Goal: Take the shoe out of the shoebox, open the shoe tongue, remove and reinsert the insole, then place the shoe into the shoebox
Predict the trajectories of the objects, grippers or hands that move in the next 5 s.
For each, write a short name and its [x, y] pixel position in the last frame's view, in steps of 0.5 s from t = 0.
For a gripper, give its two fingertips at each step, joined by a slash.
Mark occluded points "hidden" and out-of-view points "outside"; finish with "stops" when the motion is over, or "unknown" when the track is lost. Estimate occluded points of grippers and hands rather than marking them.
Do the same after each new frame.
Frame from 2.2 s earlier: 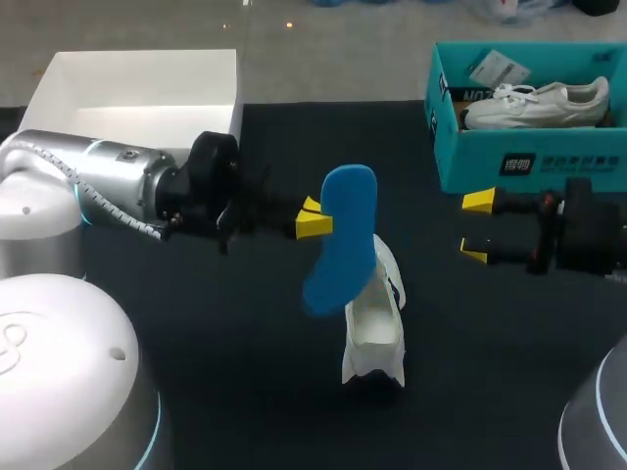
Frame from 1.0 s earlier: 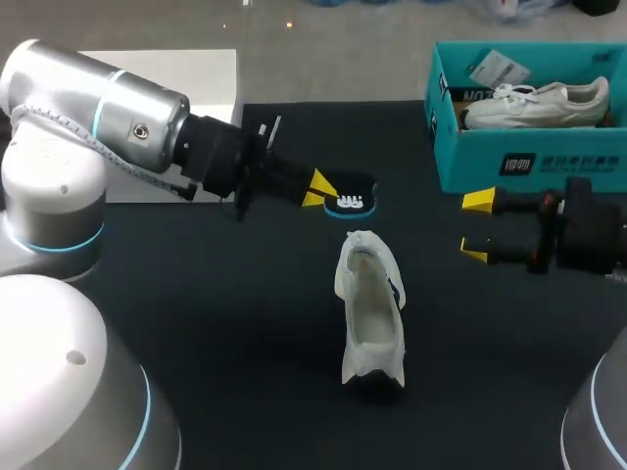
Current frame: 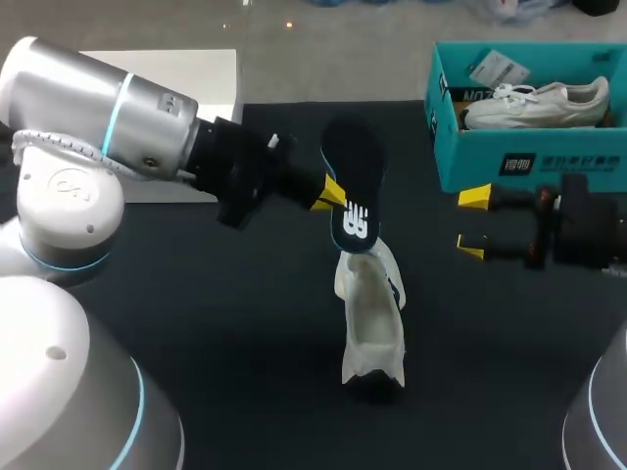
black and blue insole: [354, 183] [389, 201] [404, 213] [407, 214] [409, 227] [403, 233] [397, 233] [389, 235] [382, 238] stops
robot's left gripper: [343, 200]/[342, 201] [378, 221]/[377, 222] [393, 235]/[392, 236] [395, 238]/[394, 239] [376, 216]/[349, 241] [359, 166]/[310, 201] [370, 155]/[313, 182] [365, 162]/[306, 182] [386, 147]/[322, 154] [390, 150]/[326, 155] [393, 151]/[328, 156]
robot's right gripper: [459, 202]/[459, 240] [438, 180]/[437, 219] [417, 186]/[417, 200] [411, 194]/[411, 197] [415, 208]/[415, 211] [406, 216]/[406, 218] [402, 213]/[403, 215] [399, 217]/[399, 219] [386, 219]/[386, 221] stops

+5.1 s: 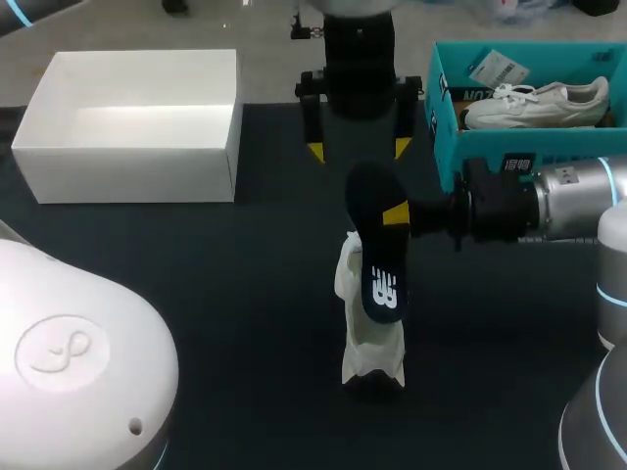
black and blue insole: [379, 240] [378, 242] [379, 242] [383, 239] [391, 238] [401, 234] [402, 224] [402, 215] [397, 220] [382, 217] [384, 222]
robot's left gripper: [392, 152]/[327, 156] [399, 164]/[336, 171] [402, 167]/[339, 176] [413, 160]/[349, 170] [392, 130]/[330, 151] [367, 127]/[316, 159] [351, 124]/[318, 173] [338, 147]/[325, 197] [326, 152]/[330, 194] [355, 151]/[351, 187] [369, 169]/[368, 184]
robot's right gripper: [383, 221]/[384, 223] [383, 228]/[383, 230] [383, 222]/[383, 224] [383, 222]/[383, 224] [397, 215]/[397, 218] [405, 221]/[405, 223] [408, 197]/[408, 199] [407, 195]/[407, 197] [402, 199]/[402, 202] [387, 196]/[387, 198] [389, 202]/[389, 205]

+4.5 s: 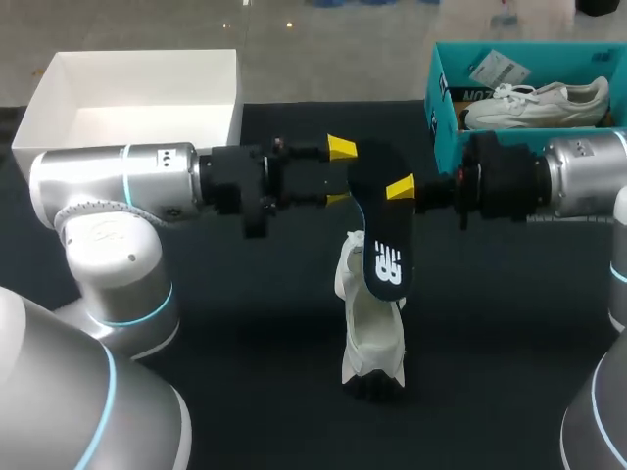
black and blue insole: [382, 217] [384, 222] [385, 222] [384, 222] [379, 217] [374, 206] [372, 201] stops
robot's left gripper: [355, 151]/[351, 187] [369, 169]/[368, 184] [376, 184]/[375, 195] [374, 190]/[374, 193] [367, 182]/[367, 185] [358, 175]/[358, 178] [359, 173]/[359, 176] [356, 168]/[356, 172] [355, 169]/[355, 173] [359, 169]/[359, 173] [360, 179]/[361, 184]
robot's right gripper: [387, 196]/[387, 198] [389, 202]/[389, 205] [390, 203]/[390, 205] [393, 197]/[394, 205] [453, 177]/[462, 211] [469, 181]/[493, 214] [557, 197]/[581, 228] [619, 217]/outside [564, 253]/[594, 280] stops

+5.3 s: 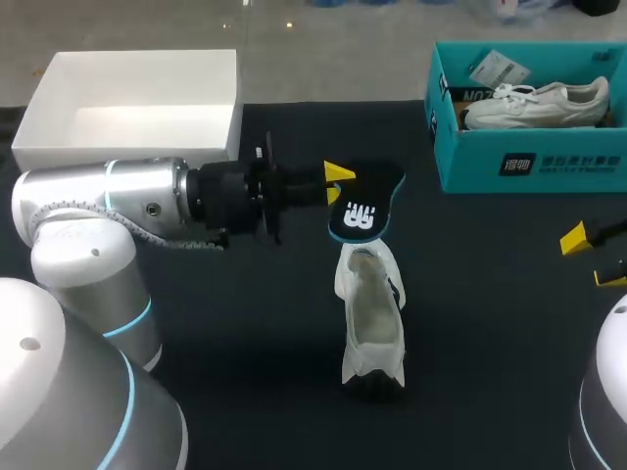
black and blue insole: [365, 200] [368, 247] [372, 311] [369, 332] [394, 318] [408, 318] [410, 318] [399, 313] [373, 314] [348, 315] [350, 309]
robot's left gripper: [354, 177]/[355, 182] [362, 232]/[362, 236] [367, 298]/[367, 303] [362, 318]/[362, 323] [386, 305]/[386, 309] [399, 305]/[399, 309] [397, 306]/[397, 311] [385, 300]/[385, 305] [335, 316]/[335, 320] [327, 307]/[327, 311] [334, 297]/[334, 301]

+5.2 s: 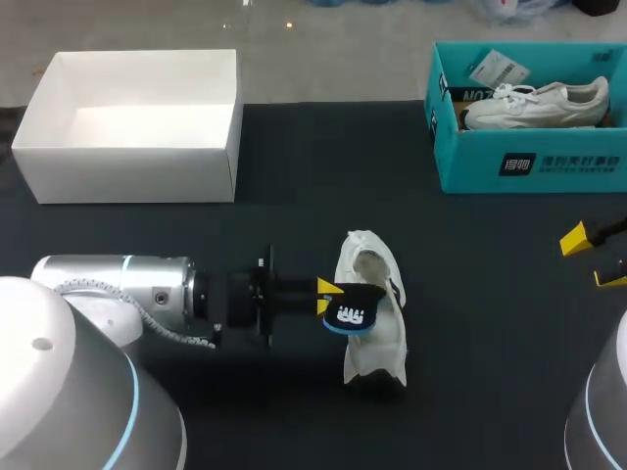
black and blue insole: [354, 306] [353, 313] [353, 319] [361, 320] [370, 326] [371, 329] [371, 327] [373, 337] [374, 333] [372, 322] [370, 319]
robot's left gripper: [343, 294]/[343, 298] [349, 302]/[349, 307] [346, 307]/[346, 311] [353, 304]/[353, 308] [364, 312]/[363, 316] [363, 324]/[362, 328] [362, 320]/[361, 324] [366, 318]/[365, 324] [370, 316]/[367, 330] [361, 323]/[361, 327] [363, 316]/[362, 320]

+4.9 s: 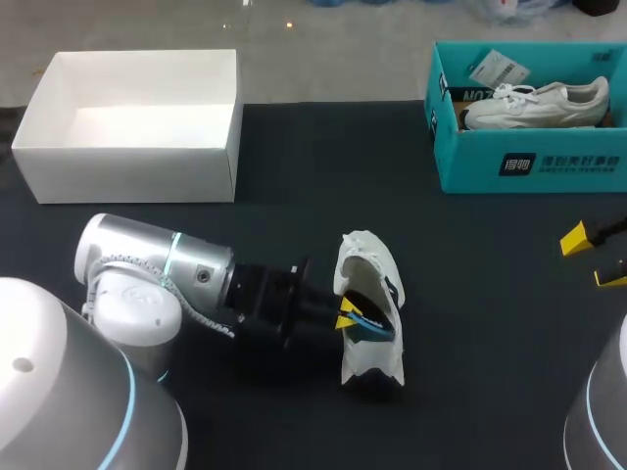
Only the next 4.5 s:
black and blue insole: [369, 317] [373, 325] [372, 317] [373, 314] [373, 312] [373, 307] stops
robot's left gripper: [360, 318]/[359, 321] [371, 312]/[366, 332] [364, 326]/[363, 329] [359, 321]/[358, 324] [369, 315]/[365, 328] [364, 322]/[364, 324] [361, 311]/[361, 313] [372, 308]/[367, 327] [365, 319]/[364, 321] [371, 313]/[369, 318]

